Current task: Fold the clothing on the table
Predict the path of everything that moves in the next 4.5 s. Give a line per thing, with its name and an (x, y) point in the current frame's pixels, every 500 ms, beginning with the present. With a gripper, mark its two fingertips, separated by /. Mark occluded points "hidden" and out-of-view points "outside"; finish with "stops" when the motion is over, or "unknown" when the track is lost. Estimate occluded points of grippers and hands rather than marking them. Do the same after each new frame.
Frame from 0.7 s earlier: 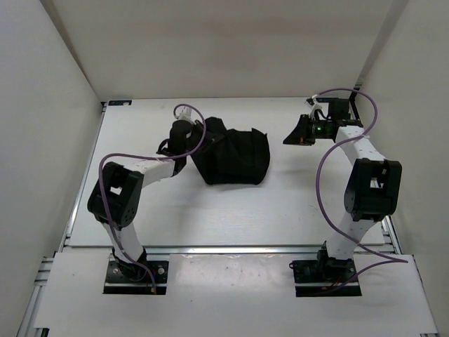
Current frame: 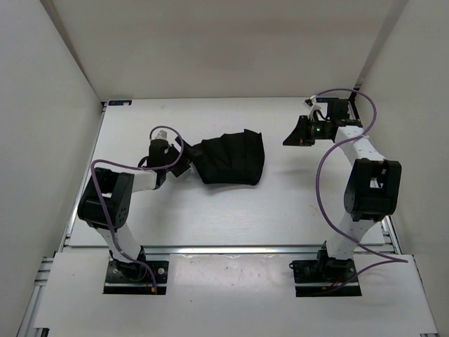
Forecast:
robot's left gripper: (190, 165)/(201, 153) (224, 119)/(224, 119) (230, 181)/(230, 181) (222, 185)/(222, 185) (221, 150)/(221, 150) (217, 167)/(218, 166) (218, 152)/(220, 151) (239, 149)/(239, 149) (232, 167)/(232, 167) (193, 146)/(211, 140)
robot's right gripper: (283, 143)/(283, 143) (267, 150)/(267, 150) (248, 163)/(248, 163) (242, 174)/(242, 174) (246, 148)/(246, 148) (239, 156)/(239, 156) (241, 153)/(241, 153) (245, 143)/(245, 143) (244, 177)/(244, 177) (261, 129)/(261, 129)

